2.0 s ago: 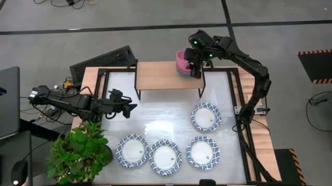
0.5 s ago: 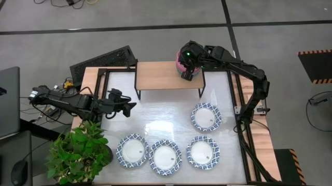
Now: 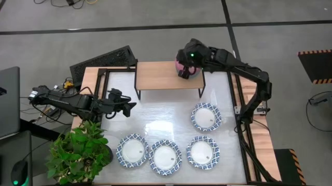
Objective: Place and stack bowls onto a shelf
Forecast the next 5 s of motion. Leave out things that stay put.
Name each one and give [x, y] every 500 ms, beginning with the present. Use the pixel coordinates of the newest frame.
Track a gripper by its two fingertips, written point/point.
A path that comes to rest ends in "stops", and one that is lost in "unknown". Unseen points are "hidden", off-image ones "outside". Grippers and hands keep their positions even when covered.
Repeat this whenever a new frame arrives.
blue patterned paper bowl: [206, 117] [206, 117] [206, 117] [206, 117] [206, 117] [206, 117] [206, 117] [206, 117] [207, 117] [195, 117] [170, 84]
robot's right gripper: [179, 57]/[179, 57] [172, 64]/[172, 64] [181, 59]/[181, 59] [179, 61]/[179, 61] [181, 69]/[181, 68] [202, 104]/[204, 100] [208, 128]/[210, 120] [215, 132]/[215, 124] [215, 128]/[215, 126] [207, 130]/[207, 130] [178, 97]/[178, 96]

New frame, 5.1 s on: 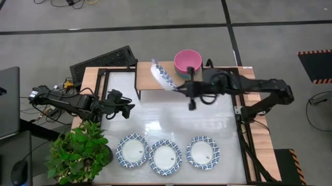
blue patterned paper bowl: [164, 76] [159, 74] [154, 72] stops
blue patterned paper bowl: [203, 152] [203, 152] [203, 152] [203, 152] [203, 152] [203, 152] [203, 152] [203, 152] [204, 152] [202, 151] [184, 116]
robot's right gripper: [173, 90]/[173, 89] [156, 79]/[156, 79] [161, 79]/[161, 79] [164, 77]/[163, 76] [163, 82]/[161, 77] [181, 111]/[180, 103] [208, 128]/[211, 120] [211, 140]/[215, 134] [210, 144]/[213, 138] [210, 142]/[210, 142] [195, 111]/[195, 111]

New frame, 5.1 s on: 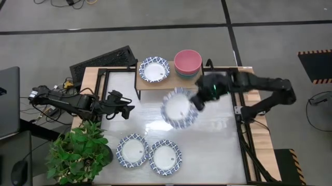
blue patterned paper bowl: [179, 108] [150, 68] [151, 66] [152, 65] [153, 67] stops
robot's right gripper: [189, 101]/[189, 101] [163, 61]/[163, 61] [159, 60]/[159, 59] [161, 61]/[162, 60] [160, 59]/[164, 56] [163, 61]/[167, 57] [183, 96]/[185, 90] [178, 130]/[179, 124] [170, 136]/[172, 131] [176, 144]/[179, 139] [176, 149]/[179, 144]

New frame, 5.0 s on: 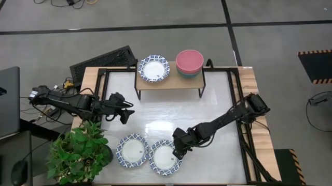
blue patterned paper bowl: [165, 157] [159, 165] [159, 167] [161, 166] [162, 166] [159, 119] [156, 69] [150, 50] [153, 59] [157, 63] [156, 67]
robot's left gripper: [131, 106]/[135, 111] [130, 106]/[134, 111] [130, 107]/[134, 112] [131, 107]/[134, 112] [131, 107]/[134, 112] [131, 107]/[134, 112] [131, 106]/[134, 111] [129, 103]/[134, 106] [128, 101]/[134, 103] [128, 100]/[133, 101] [128, 99]/[133, 100]
robot's right gripper: [176, 149]/[179, 144] [175, 154]/[177, 149] [172, 160]/[176, 154] [169, 162]/[174, 157] [171, 160]/[171, 159] [175, 134]/[175, 134] [169, 71]/[170, 71] [159, 46]/[159, 46] [164, 57]/[164, 57] [165, 59]/[166, 58] [160, 59]/[162, 56]

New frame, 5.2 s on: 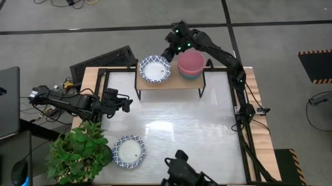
blue patterned paper bowl: [129, 151] [129, 151] [129, 151] [129, 151] [129, 151] [141, 143] [149, 127] [153, 106] [156, 85] [157, 66] [156, 60]
robot's left gripper: [128, 99]/[133, 100] [127, 113]/[132, 118] [132, 127]/[133, 134] [131, 135]/[131, 142] [133, 139]/[134, 141] [139, 135]/[139, 135] [149, 122]/[149, 122] [152, 108]/[152, 108] [150, 79]/[150, 79] [145, 56]/[145, 56] [143, 52]/[143, 52]
robot's right gripper: [161, 55]/[164, 52] [172, 41]/[175, 37] [177, 46]/[180, 42] [176, 52]/[180, 47] [179, 53]/[182, 49] [180, 54]/[183, 50] [188, 54]/[190, 50] [190, 53]/[193, 49] [188, 54]/[191, 50] [176, 53]/[178, 48] [169, 52]/[173, 43]

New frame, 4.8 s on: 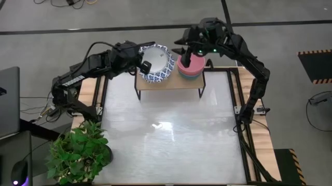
blue patterned paper bowl: [156, 61] [156, 59] [157, 58] [157, 54] [155, 54] [152, 64] [154, 66] [156, 69] stops
robot's left gripper: [143, 53]/[143, 53] [144, 51]/[144, 51] [144, 51]/[144, 51] [139, 49]/[145, 55] [118, 39]/[130, 44] [117, 42]/[129, 47] [117, 43]/[129, 48] [117, 43]/[129, 48] [120, 44]/[131, 50] [113, 44]/[122, 50] [110, 55]/[116, 64]
robot's right gripper: [172, 49]/[174, 43] [166, 55]/[170, 45] [168, 48]/[168, 48] [169, 44]/[169, 43] [164, 48]/[164, 48] [161, 55]/[162, 55] [163, 60]/[164, 60] [161, 61]/[163, 57] [169, 45]/[173, 41] [205, 37]/[208, 29] [213, 60]/[215, 54]

